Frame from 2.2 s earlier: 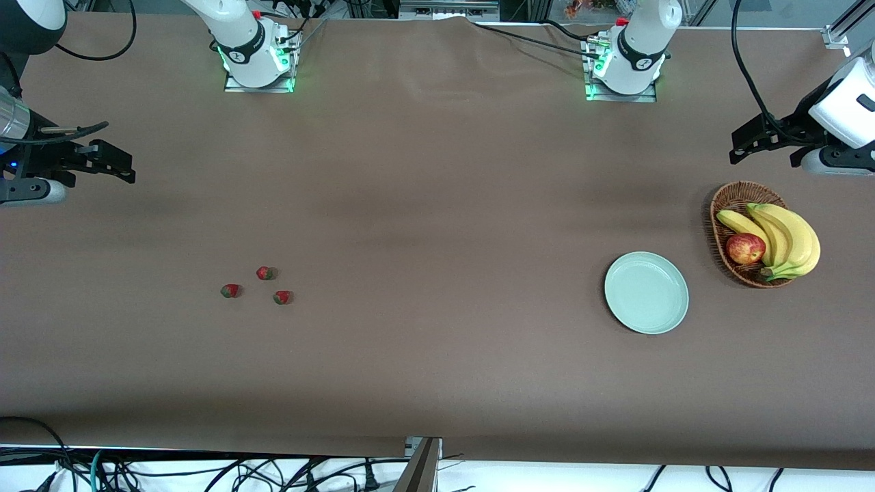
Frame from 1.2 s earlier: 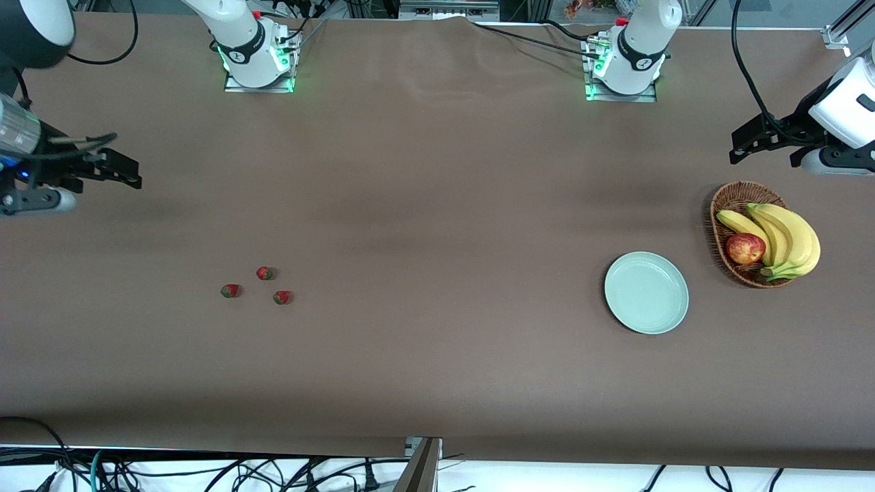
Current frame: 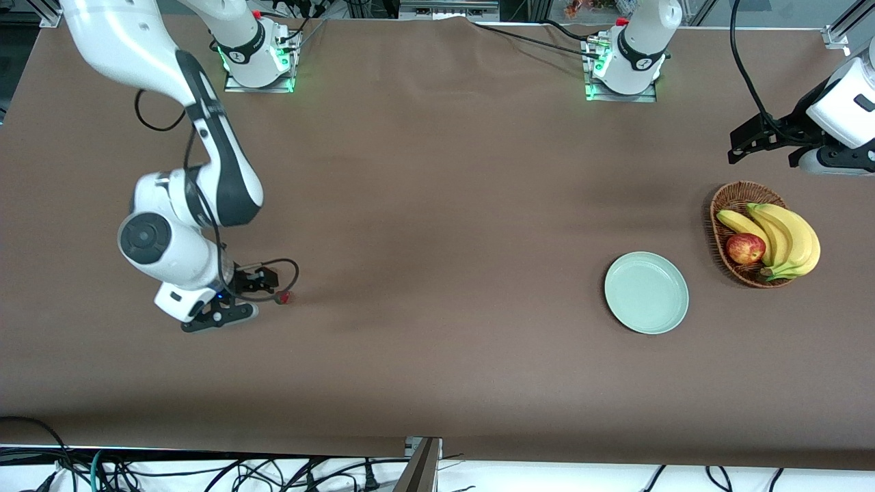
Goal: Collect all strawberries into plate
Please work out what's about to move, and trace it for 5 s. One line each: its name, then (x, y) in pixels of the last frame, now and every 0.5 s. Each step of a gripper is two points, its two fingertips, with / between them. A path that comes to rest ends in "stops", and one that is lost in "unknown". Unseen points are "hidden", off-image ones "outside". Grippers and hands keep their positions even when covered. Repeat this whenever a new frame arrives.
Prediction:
small red strawberry: (283, 297) (283, 297) (283, 297) hidden hidden hidden hidden hidden (451, 258) stops
robot's left gripper: (731, 159)/(787, 161) (716, 157)/(773, 161) (719, 156)/(777, 160) (719, 156)/(777, 160) (719, 156)/(777, 160) (719, 156)/(776, 160) (716, 159)/(774, 163) (716, 166)/(774, 171) (693, 176)/(747, 178) (571, 214)/(616, 209) (497, 232)/(538, 228)
robot's right gripper: (230, 301)/(270, 291) (252, 304)/(288, 296) (255, 302)/(290, 295) (266, 300)/(292, 294) (275, 299)/(287, 296) (341, 290)/(354, 288) (421, 260)/(434, 261) (440, 258)/(460, 259) (357, 280)/(396, 280) (266, 285)/(306, 286) (237, 283)/(276, 283)

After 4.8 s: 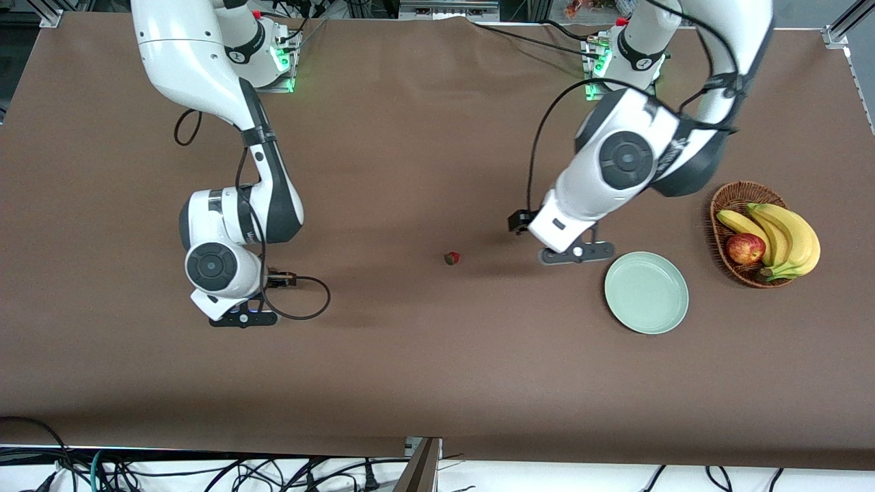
robot's left gripper: (519, 230)/(560, 226) (474, 237)/(513, 231) (464, 269)/(500, 258) (438, 268)/(472, 257) (437, 267)/(470, 256) (447, 264)/(459, 261) (452, 267)/(463, 264) (534, 300)/(547, 301) (600, 304)/(612, 306) (629, 303)/(641, 306) (629, 303)/(641, 307)
robot's right gripper: (244, 283)/(283, 283) (238, 275)/(276, 276) (244, 271)/(280, 274) (243, 273)/(275, 275) (249, 274)/(271, 275) (254, 275)/(268, 276) (264, 287)/(278, 288) (345, 276)/(359, 278) (430, 253)/(443, 257) (446, 252)/(468, 258) (399, 270)/(437, 276)

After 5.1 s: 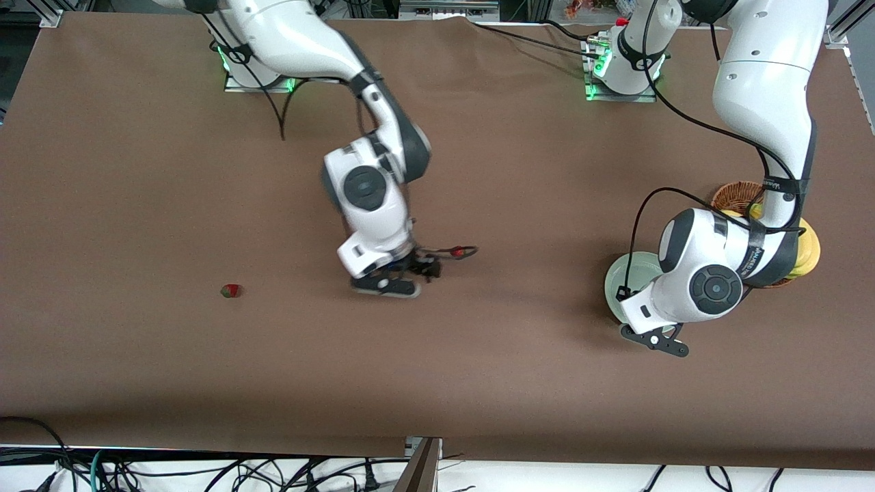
small red strawberry: (230, 291) hidden hidden hidden hidden hidden hidden hidden hidden (444, 261) hidden
robot's left gripper: (630, 303)/(642, 307) (633, 301)/(659, 309) (578, 294)/(617, 302) (473, 258)/(511, 257) (440, 251)/(475, 246) (446, 256)/(468, 252) (459, 263)/(472, 262) (532, 307)/(546, 308) (607, 312)/(622, 316) (628, 305)/(646, 311) (608, 293)/(645, 308)
robot's right gripper: (387, 275)/(426, 280) (260, 301)/(299, 296) (209, 303)/(246, 293) (209, 298)/(244, 289) (213, 295)/(245, 286) (225, 292)/(237, 289) (254, 297)/(266, 294) (350, 277)/(363, 277) (434, 261)/(446, 263) (424, 265)/(449, 269) (322, 289)/(366, 287)

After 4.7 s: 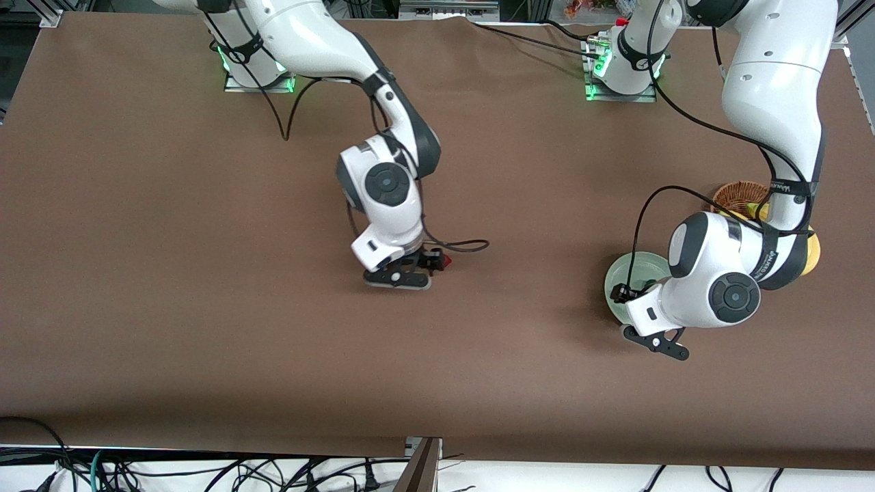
small red strawberry: (444, 261) hidden hidden hidden hidden hidden hidden hidden hidden (628, 298) hidden
robot's left gripper: (618, 299)/(645, 310) (588, 290)/(625, 303) (482, 267)/(520, 270) (426, 258)/(461, 257) (428, 264)/(455, 263) (434, 264)/(446, 264) (490, 293)/(503, 292) (554, 282)/(567, 284) (619, 283)/(633, 286) (628, 282)/(660, 290) (641, 290)/(684, 301)
robot's right gripper: (394, 270)/(430, 273) (275, 284)/(321, 280) (127, 243)/(177, 239) (95, 194)/(151, 188) (67, 172)/(127, 168) (73, 171)/(130, 168) stops

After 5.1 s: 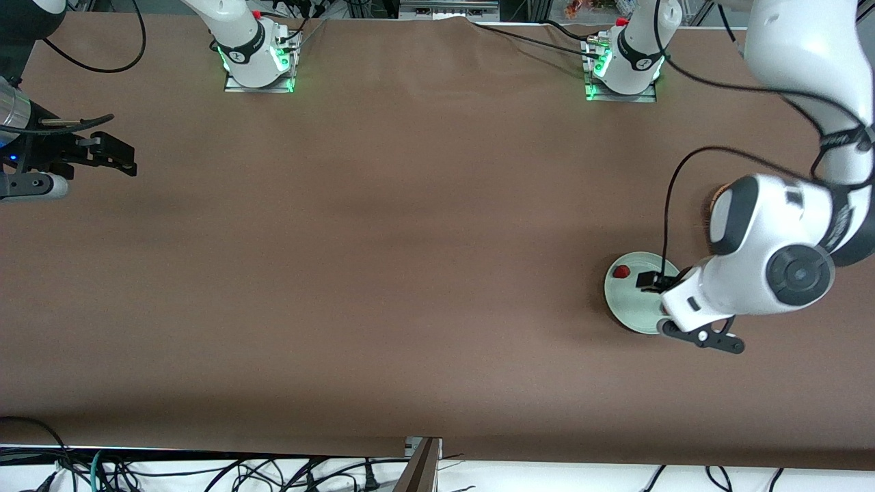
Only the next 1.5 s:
robot's left gripper: (644, 287)/(689, 298) (675, 223)/(729, 237) (703, 192)/(761, 201) (719, 182)/(777, 190)

